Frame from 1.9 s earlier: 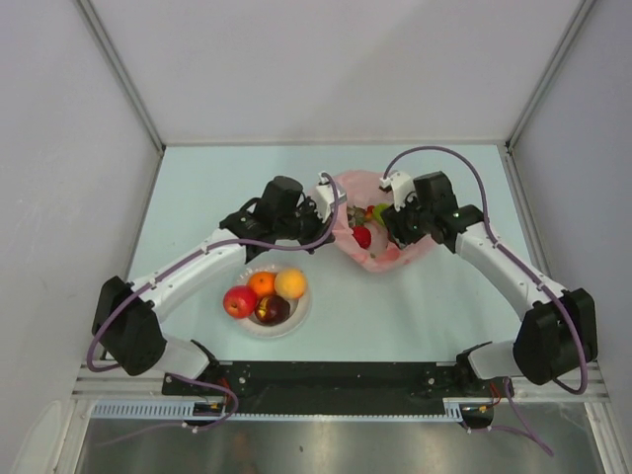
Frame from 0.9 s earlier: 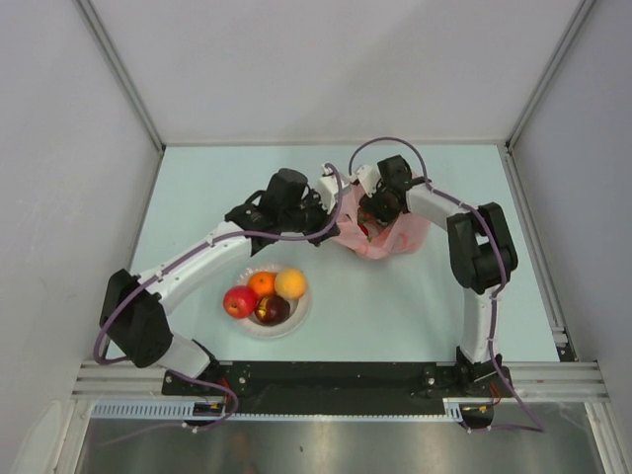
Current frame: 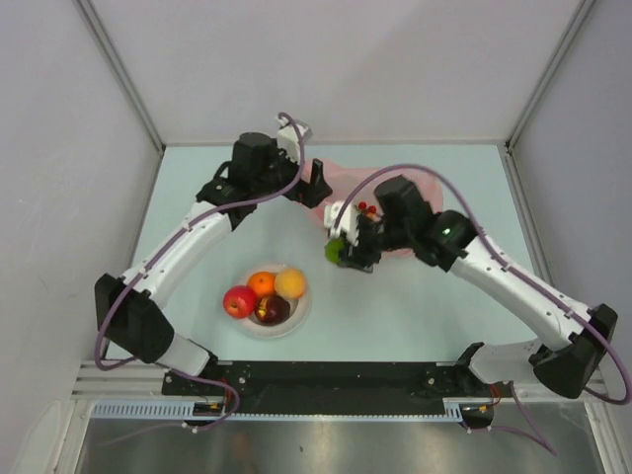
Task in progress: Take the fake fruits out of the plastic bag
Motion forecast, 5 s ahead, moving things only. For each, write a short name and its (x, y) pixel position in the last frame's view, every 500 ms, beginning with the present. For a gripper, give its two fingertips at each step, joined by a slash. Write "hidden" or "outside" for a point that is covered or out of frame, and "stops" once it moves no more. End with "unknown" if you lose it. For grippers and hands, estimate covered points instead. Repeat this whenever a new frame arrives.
pink plastic bag: (373, 205) (367, 204) (367, 209) (367, 209) (367, 209) (367, 209) (367, 209) (368, 209) (370, 212) (372, 218) (373, 222)
green starfruit: (337, 251) (303, 298) (289, 304) (292, 310) stops
robot's left gripper: (304, 175)/(331, 190) (252, 176)/(284, 190) (240, 181)/(272, 194) (240, 186)/(272, 199) (239, 186)/(270, 199) (240, 187)/(270, 200) (240, 186)/(270, 199) (252, 190)/(279, 204) (303, 185)/(320, 203) (326, 224)/(326, 224) (327, 229)/(327, 229)
robot's right gripper: (339, 262)/(340, 239) (302, 310)/(291, 290) (296, 317)/(282, 300) (302, 324)/(286, 310) (303, 327)/(287, 314) (297, 323)/(281, 309) (298, 319)/(280, 303) (323, 300)/(302, 270) (361, 238)/(364, 214) (377, 275)/(378, 272) (365, 246)/(375, 229)

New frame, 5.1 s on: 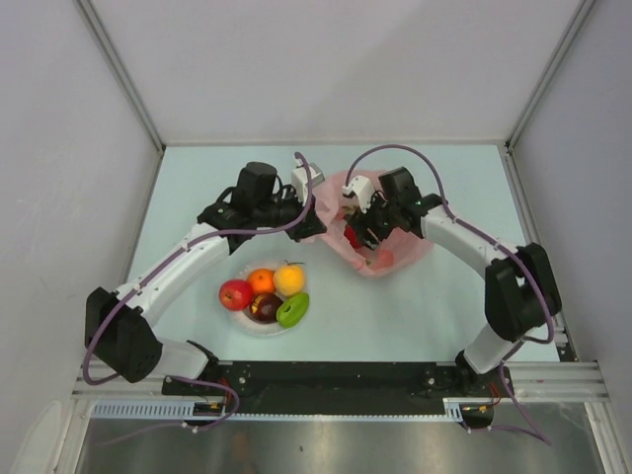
green starfruit: (292, 310) (292, 310) (292, 310) (292, 310) (292, 310) (292, 310) (292, 310) (305, 326) (312, 336) stops
small dark red pomegranate: (355, 235) (362, 222) (371, 205) (308, 238) (254, 268) (257, 271) (259, 258) (261, 273) (261, 284) (260, 282) (257, 266)
robot's left gripper: (327, 229)/(327, 229) (327, 229)/(327, 229) (328, 203)/(342, 215) (248, 154)/(280, 161) (214, 178)/(249, 184) (219, 186)/(253, 192) (219, 186)/(252, 192) (223, 187)/(256, 193) (227, 188)/(258, 194) (227, 186)/(258, 193) (226, 182)/(258, 189)
robot's right gripper: (358, 242)/(370, 224) (354, 242)/(363, 233) (374, 218)/(383, 202) (302, 239)/(304, 220) (264, 283)/(261, 265) (269, 291)/(265, 273) (268, 263)/(267, 246) (272, 291)/(268, 273) (274, 291)/(269, 269) (273, 290)/(269, 272) (264, 263)/(261, 244)

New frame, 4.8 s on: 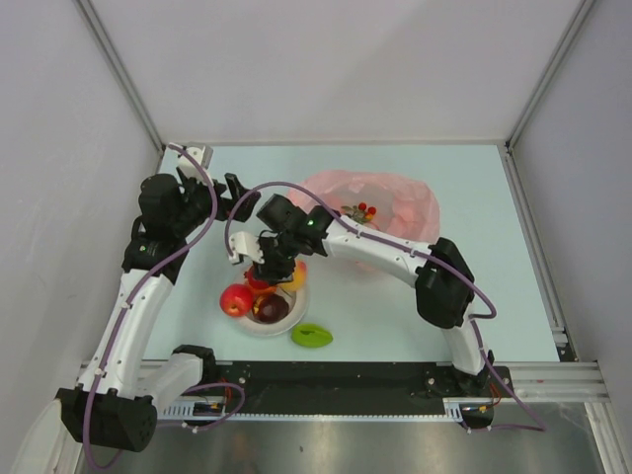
small dark red pomegranate: (259, 278) (255, 249) (297, 265) (302, 295) (295, 312) (291, 313) (292, 312) (294, 310) (295, 307) stops
robot's right gripper: (270, 283)/(266, 264) (264, 255)/(261, 237) (305, 265)/(303, 244) (314, 302)/(309, 282) (304, 318)/(300, 299) (300, 319)/(298, 301) (301, 317)/(300, 299) (302, 318)/(304, 300) (301, 326)/(306, 294) (323, 343)/(326, 310) (309, 353)/(312, 319)

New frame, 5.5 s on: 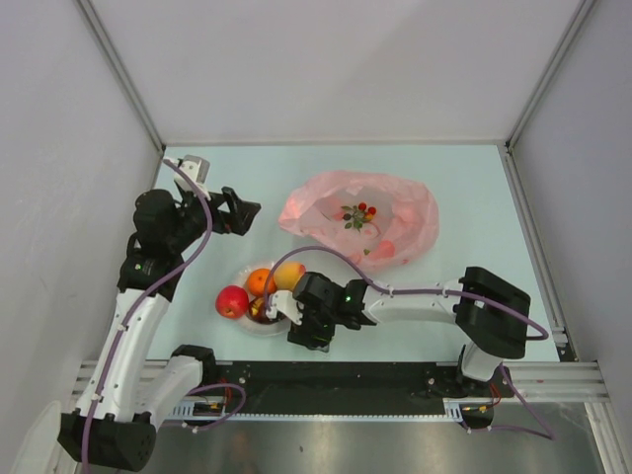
pink plastic bag: (361, 217) (361, 217) (361, 217) (361, 217) (361, 217) (361, 217) (365, 211) (361, 225) (375, 221) (381, 219) (381, 217)
green starfruit: hidden (313, 337) (280, 329) (261, 286) stops
robot's left gripper: (227, 196)/(258, 204) (225, 196)/(256, 203) (223, 194)/(255, 201) (215, 185)/(248, 193) (210, 184)/(244, 192) (207, 184)/(241, 190) (226, 177)/(256, 189) (302, 186)/(323, 205) (318, 221)/(318, 221) (331, 193)/(331, 193) (336, 200)/(336, 200)
robot's right gripper: (309, 348)/(312, 324) (318, 350)/(316, 328) (286, 338)/(281, 315) (264, 291)/(262, 268) (263, 294)/(262, 272) (265, 298)/(267, 266) (315, 217)/(330, 188) (362, 234)/(376, 218) (417, 252)/(432, 238) (408, 243)/(428, 226) (408, 239)/(423, 224)

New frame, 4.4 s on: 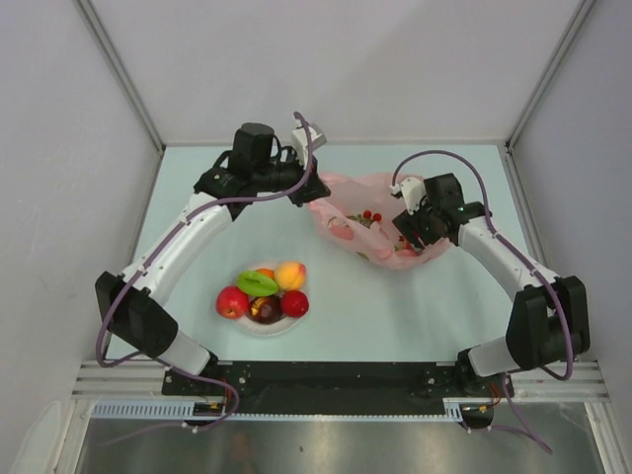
pink plastic bag: (381, 219) (381, 217) (389, 206) (392, 208) (391, 220) (386, 225) (374, 229) (370, 231) (377, 226) (362, 229) (358, 231)
bright red pomegranate: (410, 244) (412, 239) (410, 228) (389, 216) (383, 234) hidden hidden (355, 222) (367, 207) (347, 189) (260, 214)
berry sprig with leaves: (365, 219) (367, 219) (382, 216) (381, 216) (375, 216) (373, 220) (373, 224) (372, 226) stops
robot's left gripper: (331, 192)/(331, 192) (336, 200)/(336, 200) (341, 192)/(341, 192) (343, 192)/(343, 192) (339, 208)/(339, 208) (328, 218)/(328, 218) (311, 214)/(311, 214) (310, 229)/(310, 229) (303, 216)/(318, 227) (237, 181)/(267, 185) (198, 182)/(228, 175)
robot's right gripper: (410, 244)/(430, 227) (408, 240)/(423, 224) (389, 206)/(405, 190) (383, 206)/(398, 201) (373, 228)/(394, 222) (368, 216)/(380, 204) (358, 226)/(372, 213) (344, 239)/(359, 225) (356, 227)/(369, 215) (358, 205)/(367, 181) (259, 228)/(262, 209)

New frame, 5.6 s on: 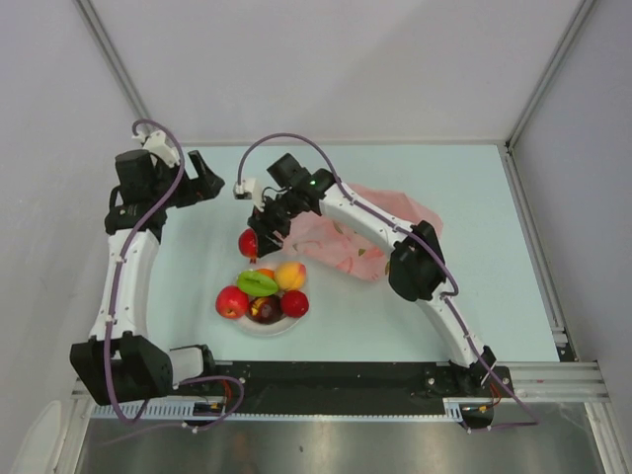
bright red pomegranate: (251, 243) (265, 245) (271, 247) (270, 252) (270, 257) (271, 255) (272, 256) (276, 263) stops
robot's left gripper: (192, 189)/(222, 181) (214, 207)/(237, 198) (231, 222)/(246, 214) (235, 222)/(248, 215) (236, 221)/(250, 215) (240, 223)/(253, 216) (257, 234)/(265, 230) (267, 247)/(271, 245) (265, 243)/(269, 242) (264, 237)/(267, 236) (256, 231)/(260, 229)
robot's right gripper: (259, 254)/(262, 237) (271, 254)/(277, 241) (275, 256)/(283, 246) (272, 262)/(280, 253) (272, 269)/(283, 255) (274, 266)/(287, 253) (276, 267)/(287, 253) (275, 269)/(286, 254) (272, 259)/(283, 242) (270, 250)/(282, 232) (314, 200)/(331, 183)

